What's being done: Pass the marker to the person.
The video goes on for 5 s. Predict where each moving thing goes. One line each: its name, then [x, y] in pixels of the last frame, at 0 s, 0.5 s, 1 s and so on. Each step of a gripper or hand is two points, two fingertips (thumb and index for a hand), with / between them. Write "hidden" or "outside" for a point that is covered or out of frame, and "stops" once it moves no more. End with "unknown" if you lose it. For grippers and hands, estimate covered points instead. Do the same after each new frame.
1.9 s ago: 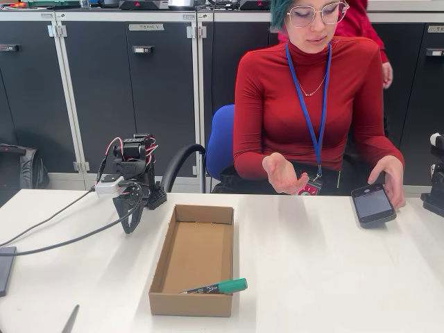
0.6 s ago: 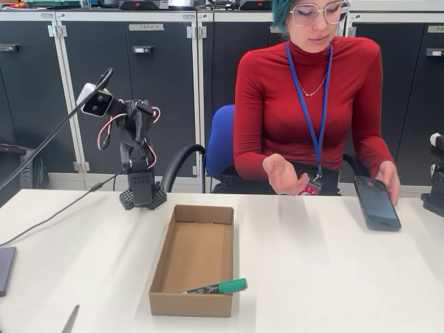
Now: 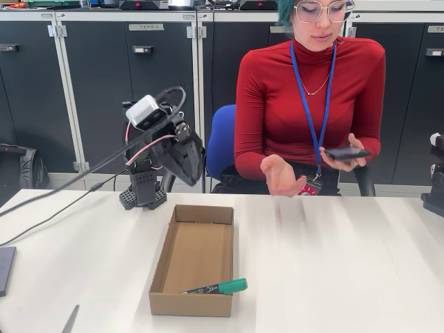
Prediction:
green-capped marker: [211, 289] [211, 289] [211, 289] [211, 289] [211, 289] [210, 291] [210, 293] [207, 295] [199, 286] [212, 257] [225, 229]
black smartphone: [346, 153] [319, 92] [310, 55] [317, 40] [323, 33] stops
hand on the left: [263, 167]/[279, 193] [265, 168]/[281, 193] [264, 170]/[284, 192] [262, 179]/[286, 201] [261, 181]/[285, 204] [261, 177]/[285, 202] [260, 174]/[285, 200] [258, 174]/[282, 200] [257, 174]/[282, 200] [256, 171]/[279, 199] [254, 168]/[275, 197]
hand on the right: [350, 136]/[321, 148] [322, 91]/[299, 96] [311, 60]/[291, 64] [319, 44]/[299, 50] [325, 35]/[304, 42] stops
gripper: [205, 178]/[205, 178] [204, 243]/[215, 238] [208, 267]/[223, 262] [211, 274]/[222, 270] [213, 279]/[223, 274] [211, 289]/[223, 282] [202, 302]/[215, 295] [195, 313]/[209, 304] [192, 312]/[193, 312] [205, 300]/[206, 300] [229, 254]/[230, 253]

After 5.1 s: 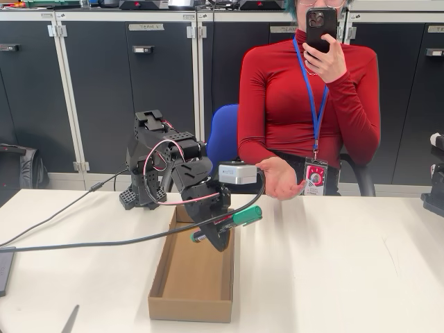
green-capped marker: [228, 223] [257, 174] [282, 123] [299, 97] [304, 102] [299, 111] [294, 120] [297, 142] [294, 160] [279, 169] [254, 180]
hand on the left: [254, 167]/[275, 197] [255, 167]/[277, 195] [254, 167]/[279, 193] [257, 165]/[282, 189] [261, 161]/[284, 183] [262, 156]/[284, 176] [263, 151]/[283, 168] [268, 156]/[279, 167] [270, 165]/[275, 175] [250, 174]/[258, 182] [219, 185]/[233, 191]
gripper: [233, 244]/[234, 244] [259, 199]/[260, 199] [298, 140]/[298, 140] [315, 112]/[315, 111] [313, 104]/[313, 103] [302, 110]/[302, 109] [301, 112]/[301, 112] [302, 113]/[295, 107] [301, 112]/[294, 106] [301, 112]/[294, 107] [305, 110]/[304, 110]

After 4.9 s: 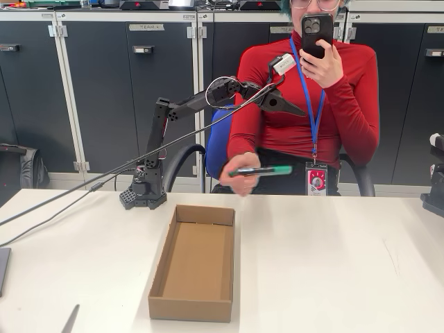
green-capped marker: [260, 171] [227, 216] [195, 262] [188, 271] stops
black smartphone: [317, 40] [317, 41] [316, 43] [317, 77] [319, 118] [339, 154] [374, 192] [424, 262] [432, 272] [435, 273] [436, 273]
hand on the left: [222, 180]/[238, 185] [207, 206]/[214, 214] [193, 231]/[189, 243] [230, 196]/[238, 210] [280, 146]/[304, 162] [319, 147]/[350, 162] [356, 186]/[384, 198] [426, 245]/[437, 264] [414, 237]/[424, 251] [389, 219]/[402, 225] [379, 213]/[392, 218]
hand on the right: [316, 42]/[300, 50] [316, 45]/[300, 52] [316, 47]/[299, 54] [322, 74]/[304, 86] [331, 108]/[310, 126] [346, 144]/[339, 160] [364, 176]/[378, 187] [364, 179]/[377, 192] [361, 182]/[377, 193] [359, 186]/[377, 194] [358, 187]/[377, 194]
gripper: [302, 111]/[302, 111] [303, 97]/[303, 97] [262, 110]/[262, 110] [198, 149]/[198, 148] [156, 182]/[156, 182] [147, 220]/[147, 220] [151, 231]/[152, 231] [152, 232]/[152, 232] stops

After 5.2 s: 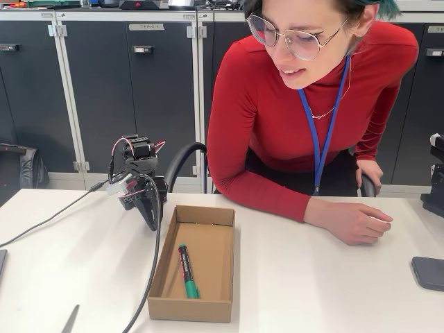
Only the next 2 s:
black smartphone: [436, 273] [436, 273] [435, 270] [434, 264] [418, 244]
hand on the left: [379, 214]/[392, 219] [389, 228]/[407, 239] [408, 240]/[427, 261] [427, 239]/[441, 269] [391, 237]/[414, 255]
hand on the right: [359, 187]/[377, 194] [363, 182]/[380, 189] [366, 185]/[375, 194] [368, 196]/[367, 208] [409, 221]/[419, 238]

